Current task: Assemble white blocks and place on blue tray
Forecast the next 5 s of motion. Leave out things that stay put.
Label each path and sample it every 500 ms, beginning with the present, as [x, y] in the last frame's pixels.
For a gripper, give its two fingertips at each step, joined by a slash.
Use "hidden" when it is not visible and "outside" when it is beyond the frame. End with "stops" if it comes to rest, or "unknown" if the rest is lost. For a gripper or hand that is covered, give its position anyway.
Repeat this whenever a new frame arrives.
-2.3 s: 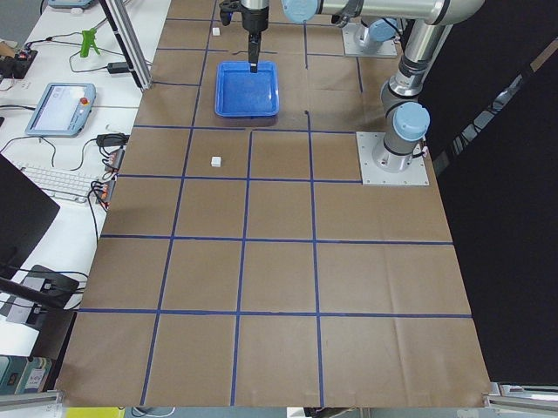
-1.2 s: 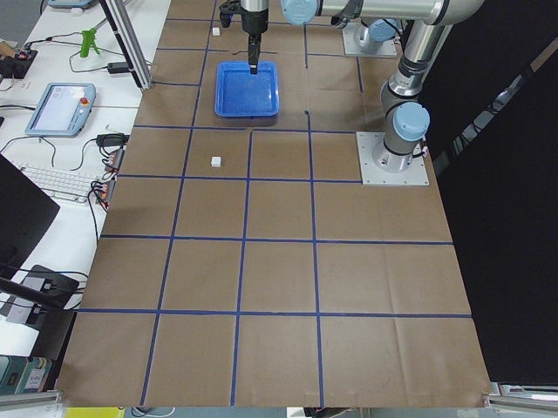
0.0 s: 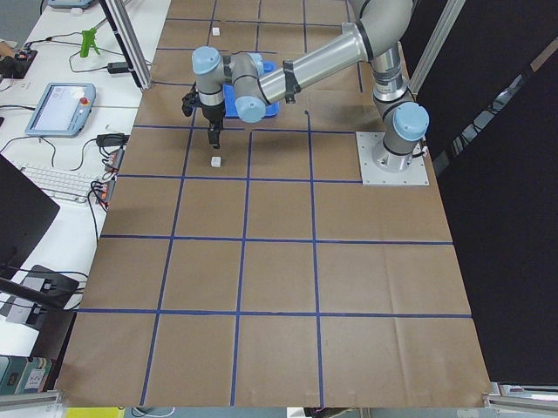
white block: [216, 162] [216, 162] [216, 162] [216, 162] [216, 162] [217, 158] [226, 124] [235, 90] [241, 89] [248, 89] [250, 91]
white block: [215, 31] [215, 31] [215, 31] [215, 31] [215, 31] [215, 31] [217, 31] [218, 30] [218, 21] [219, 11] [230, 12]
robot's left gripper: [217, 147]/[221, 130] [218, 164]/[222, 147] [217, 165]/[221, 148] [216, 167]/[220, 151] [215, 167]/[219, 155] [215, 164]/[217, 158] [216, 132]/[219, 126] [232, 93]/[238, 89] [239, 86]/[247, 86] [245, 89]/[252, 90] [248, 92]/[257, 92]
robot's right gripper: outside outside outside [218, 9]/[200, 8] [222, 21]/[205, 21] [229, 30]/[212, 31] [229, 32]/[213, 32] [224, 33]/[217, 33] [221, 24]/[214, 24] [224, 13]/[217, 13] [236, 13]/[229, 12]

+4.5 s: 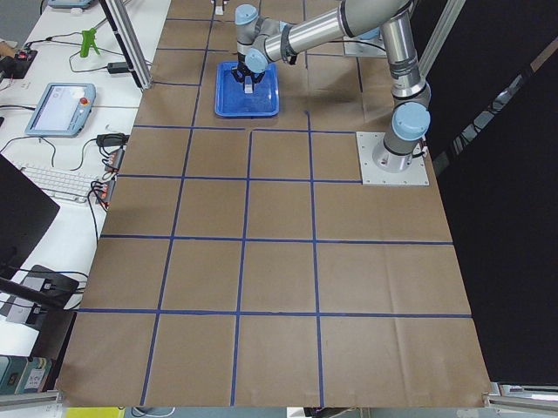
white block: [219, 10] [231, 12] [237, 20] [239, 34] [241, 48] [242, 63] [244, 76] [248, 82] [250, 84] stops
robot's left gripper: [245, 90]/[253, 90] [248, 92]/[257, 92] [240, 85]/[260, 86] [241, 68]/[263, 67] [256, 48]/[280, 45] [256, 59]/[273, 49] [259, 65]/[261, 51] [258, 62]/[258, 46] stops
robot's right gripper: [225, 13]/[218, 13] [237, 13]/[230, 13] [243, 17]/[236, 17] [247, 28]/[239, 27] [248, 47]/[240, 46] [248, 67]/[240, 66] [250, 80]/[243, 79] [254, 85]/[247, 84] [256, 87]/[249, 86] stops

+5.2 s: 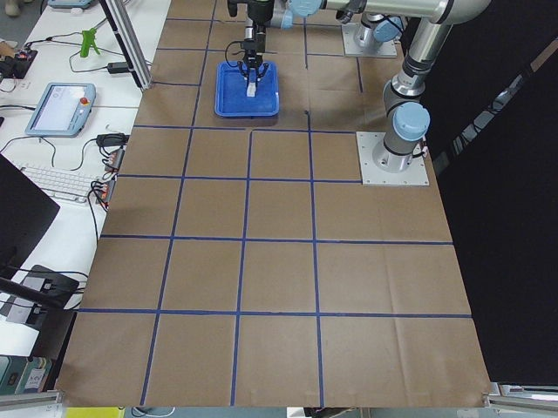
robot's right gripper: [257, 89]/[250, 88] [257, 90]/[249, 89] [257, 90]/[249, 90] [258, 91]/[249, 90] [259, 90]/[247, 89] [257, 89]/[246, 88] [255, 87]/[243, 86] [250, 74]/[232, 70] [244, 53]/[228, 48] [247, 27]/[234, 21] [258, 1]/outside

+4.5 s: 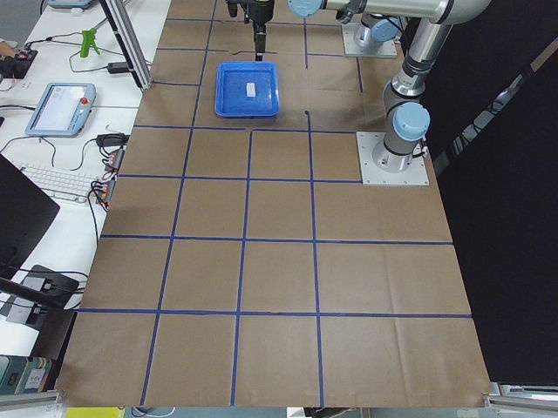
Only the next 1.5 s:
robot's right gripper: [248, 25]/[235, 18] outside outside outside

